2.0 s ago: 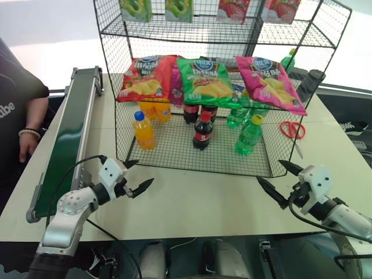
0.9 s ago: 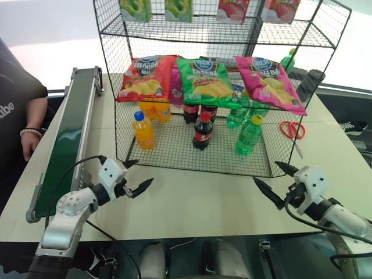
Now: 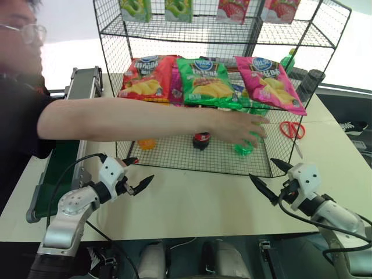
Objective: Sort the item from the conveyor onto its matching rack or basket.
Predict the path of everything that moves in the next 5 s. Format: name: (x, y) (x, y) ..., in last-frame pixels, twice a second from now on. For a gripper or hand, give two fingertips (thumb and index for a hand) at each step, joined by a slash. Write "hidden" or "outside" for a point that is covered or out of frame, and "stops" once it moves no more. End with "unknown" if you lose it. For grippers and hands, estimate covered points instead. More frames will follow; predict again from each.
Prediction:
green soda bottle with yellow cap: (249, 135) (237, 135) (95, 56) (38, 45) (74, 59) (73, 63) (71, 71) (67, 78) (64, 87) (60, 97) (56, 107)
left gripper: (138, 158)/(155, 175) (138, 158)/(155, 174) (139, 159)/(155, 175) (136, 158)/(154, 173) (127, 155)/(146, 168) (59, 142)/(89, 144) (43, 158)/(74, 154) (42, 157)/(72, 153) (39, 157)/(70, 153) stops
right gripper: (249, 173)/(270, 158) (248, 171)/(269, 156) (247, 172)/(269, 157) (244, 170)/(266, 155) (239, 169)/(260, 153) (228, 167)/(248, 150) (197, 179)/(213, 156) (195, 182)/(210, 159) stops
hand on the left: outside outside (30, 161)/(33, 163) (20, 166)/(27, 166) (20, 167)/(26, 169) (13, 156)/(17, 163) (0, 152)/(6, 161) (2, 143)/(0, 155) (8, 135)/(0, 147) (6, 136)/(0, 150) (5, 138)/(0, 152)
hand on the right: (256, 119)/(269, 120) (245, 117)/(254, 118) (65, 13)/(81, 6) (28, 29)/(36, 23) (64, 43)/(70, 40) outside outside outside outside outside outside

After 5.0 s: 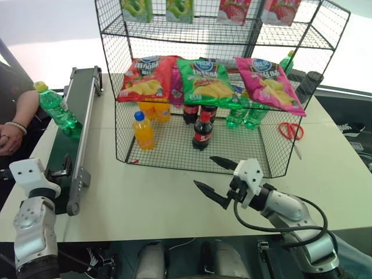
green soda bottle with yellow cap: (56, 107) (51, 119) (46, 132) (44, 143) (54, 144) (143, 148) (188, 152) (203, 155) (223, 152) (247, 146) (254, 141)
left gripper: (37, 158)/(68, 153) (36, 158)/(67, 153) (35, 158)/(65, 152) (37, 157)/(66, 151) (45, 153)/(76, 149) (137, 151)/(157, 161) (182, 152)/(195, 171) (196, 153)/(207, 175) (182, 155)/(193, 176) (174, 154)/(187, 176) (177, 151)/(190, 173)
right gripper: (194, 180)/(209, 157) (193, 180)/(209, 157) (192, 180)/(208, 156) (192, 180)/(208, 156) (192, 179)/(208, 156) (189, 171)/(205, 146) (189, 167)/(205, 145) (191, 164)/(208, 145) (210, 156)/(230, 144) (235, 145)/(258, 141) (242, 138)/(268, 138)

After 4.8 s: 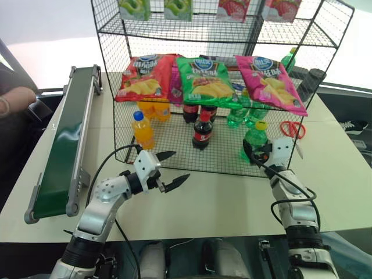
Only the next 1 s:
right gripper: (244, 139)/(267, 139) (241, 135)/(269, 137) (245, 152)/(270, 146)

